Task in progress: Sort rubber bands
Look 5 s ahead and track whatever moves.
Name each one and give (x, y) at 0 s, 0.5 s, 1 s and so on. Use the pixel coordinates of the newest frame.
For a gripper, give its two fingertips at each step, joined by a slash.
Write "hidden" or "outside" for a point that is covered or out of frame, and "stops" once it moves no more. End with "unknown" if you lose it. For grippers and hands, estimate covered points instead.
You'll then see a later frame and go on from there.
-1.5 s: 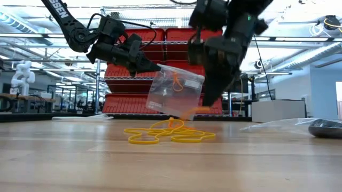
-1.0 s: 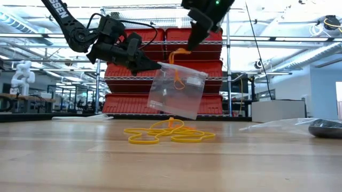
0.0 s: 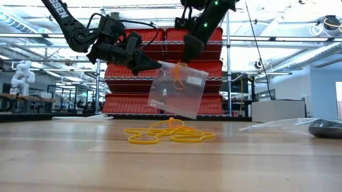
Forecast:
clear zip bag with white label: (178, 89) (178, 89) (178, 89) (177, 89) (175, 90) (176, 91) (175, 91) (168, 92) (164, 97) stops
orange rubber band: (178, 79) (178, 79) (178, 79) (178, 80) (176, 82) (177, 83) (171, 92) (165, 95) (166, 102) stops
orange rubber band: (180, 71) (180, 64) (181, 58) (179, 62) (175, 70) (174, 73) (175, 90) (170, 99) (167, 105) (166, 107) (165, 108)
robot's left gripper: (161, 67)/(161, 67) (161, 67)/(161, 67) (161, 67)/(161, 67) (161, 67)/(161, 67) (161, 67)/(161, 67) (161, 67)/(161, 67) (162, 66)/(162, 66) (159, 70)/(159, 70) (150, 76)/(150, 76) stops
robot's right gripper: (181, 65)/(181, 65) (183, 50)/(183, 50) (186, 51)/(186, 51) (186, 60)/(186, 60) (182, 66)/(182, 66) (179, 71)/(179, 71) (181, 83)/(182, 83) (186, 64)/(187, 66) (179, 79)/(180, 86) (171, 112)/(178, 124) (169, 122)/(173, 128)

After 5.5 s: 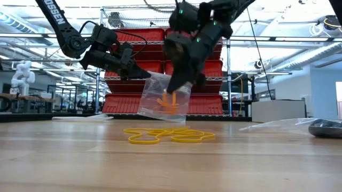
orange rubber band: (170, 103) (163, 65) (166, 64) (169, 64) (171, 66) (171, 71) (171, 70) (170, 65) (171, 65) (171, 66) (170, 69)
robot's right gripper: (168, 90)/(168, 90) (166, 54)/(166, 54) (171, 63)/(171, 63) (170, 57)/(170, 57) (172, 60)/(172, 60) (172, 69)/(172, 69) (171, 67)/(171, 67) (171, 60)/(171, 60) (171, 57)/(171, 57) (170, 59)/(170, 59) (172, 67)/(172, 67)

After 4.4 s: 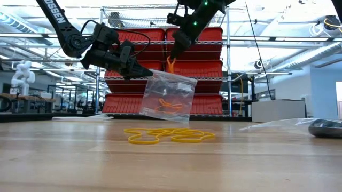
clear zip bag with white label: (168, 95) (168, 96) (168, 96) (167, 96) (170, 94) (170, 94) (171, 90) (172, 88) (169, 90) (162, 93) (159, 97)
orange rubber band: (170, 104) (169, 105) (168, 106) (166, 106) (173, 107) (172, 106) (173, 102) (174, 100) (170, 102) (161, 106) (155, 110)
orange rubber band: (167, 109) (167, 110) (166, 110) (164, 110) (170, 109) (169, 109) (171, 105) (171, 103) (167, 104) (159, 107) (153, 110)
orange rubber band: (171, 65) (170, 68) (170, 72) (170, 76) (174, 77) (173, 80) (173, 76) (173, 73) (169, 80) (163, 90) (159, 101)
robot's left gripper: (153, 75)/(153, 75) (153, 75)/(153, 75) (153, 75)/(153, 75) (153, 74)/(153, 74) (154, 73)/(154, 73) (155, 72)/(155, 72) (153, 71)/(153, 71) (154, 66)/(154, 66) (155, 64)/(155, 64) (149, 67)/(149, 67) (153, 71)/(153, 71)
robot's right gripper: (170, 58)/(170, 58) (172, 63)/(172, 63) (171, 76)/(171, 76) (166, 77)/(166, 77) (165, 73)/(167, 73) (173, 60)/(175, 61) (205, 71)/(207, 73) (200, 71)/(203, 75) (199, 68)/(201, 73) (199, 68)/(202, 74) (200, 72)/(202, 77)

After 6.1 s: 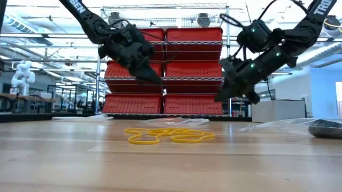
clear zip bag with white label: (174, 122) (167, 121) (161, 121) (160, 121) (174, 107) (190, 92) (189, 92) (189, 92) (192, 90) (191, 92) (191, 93)
orange rubber band: (165, 122) (158, 121) (153, 120) (151, 120) (165, 112) (180, 103) (179, 103) (179, 103) (184, 104) (182, 106) (181, 106)
orange rubber band: (163, 123) (156, 121) (151, 121) (150, 121) (164, 113) (178, 105) (178, 106) (178, 105) (184, 107) (182, 109) (181, 109)
orange rubber band: (172, 122) (164, 121) (158, 119) (157, 119) (171, 107) (186, 94) (186, 94) (186, 94) (190, 98) (188, 101) (187, 101)
robot's left gripper: (160, 83)/(159, 81) (151, 85)/(151, 85) (153, 82)/(153, 82) (152, 79)/(152, 79) (154, 73)/(154, 73) (163, 71)/(163, 69) (171, 64)/(169, 60) (171, 65)/(171, 64) stops
robot's right gripper: (213, 100)/(214, 101) (197, 123)/(197, 123) (187, 106)/(191, 109) (179, 118)/(190, 123) (183, 109)/(184, 109) (186, 67)/(186, 67) (185, 65)/(185, 65) (185, 65)/(185, 65) (182, 59)/(183, 60) (176, 57)/(178, 59) (176, 64)/(177, 66)

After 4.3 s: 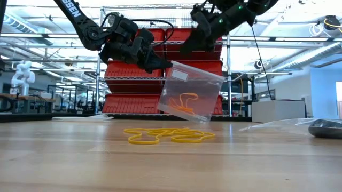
clear zip bag with white label: (191, 92) (191, 92) (191, 93) (194, 94) (196, 93) (194, 90) (194, 91) (195, 92) (195, 94) (188, 97) (189, 102)
orange rubber band: (182, 106) (181, 106) (181, 107) (185, 109) (187, 108) (183, 103) (185, 107) (187, 108) (186, 110) (179, 113) (180, 115)
orange rubber band: (182, 109) (181, 109) (181, 110) (184, 111) (186, 111) (183, 106) (186, 110) (186, 111) (185, 113) (178, 115) (179, 117)
orange rubber band: (188, 101) (188, 101) (188, 102) (192, 104) (194, 104) (191, 100) (194, 102) (196, 103) (195, 105) (188, 108) (188, 111)
robot's left gripper: (172, 66)/(172, 66) (172, 66)/(172, 66) (172, 66)/(172, 66) (171, 67)/(171, 67) (173, 65)/(173, 63) (174, 68)/(175, 65) (176, 65)/(176, 62) (178, 61)/(178, 61) (177, 64)/(177, 64) (173, 68)/(173, 68) (170, 73)/(170, 73)
robot's right gripper: (178, 51)/(179, 53) (176, 60)/(177, 62) (174, 62)/(174, 63) (178, 69)/(179, 69) (179, 62)/(179, 62) (177, 58)/(177, 58) (178, 59)/(178, 59) (179, 60)/(179, 60) (183, 64)/(183, 64) (202, 80)/(202, 80) (217, 87)/(217, 87)

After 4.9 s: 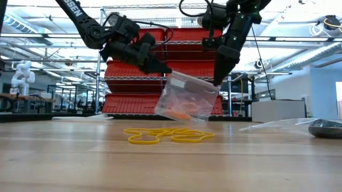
clear zip bag with white label: (187, 99) (195, 113) (200, 122) stops
orange rubber band: (179, 114) (185, 119) (189, 123) stops
orange rubber band: (178, 116) (184, 120) (188, 123) stops
orange rubber band: (188, 109) (192, 118) (195, 123) stops
empty clear zip bag: (83, 118) (83, 118) (88, 118) (99, 118) (109, 119) (114, 119) (114, 119) (114, 119) (110, 119) (101, 119) (96, 118)
robot's left gripper: (170, 71)/(170, 71) (161, 85)/(162, 85) (132, 104)/(132, 104) (94, 117)/(94, 117) (141, 96)/(141, 96) (119, 95)/(119, 95) (119, 78)/(119, 78) (116, 81)/(116, 81) (113, 86)/(113, 86) (114, 85)/(114, 85) (118, 80)/(118, 80)
robot's right gripper: (216, 87)/(216, 87) (218, 86)/(219, 85) (208, 85)/(208, 87) (200, 90)/(200, 91) (199, 89)/(199, 90) (175, 82)/(177, 86) (141, 101)/(146, 105) (137, 104)/(144, 107) (132, 117)/(139, 120) (128, 112)/(128, 112) (132, 106)/(133, 107)

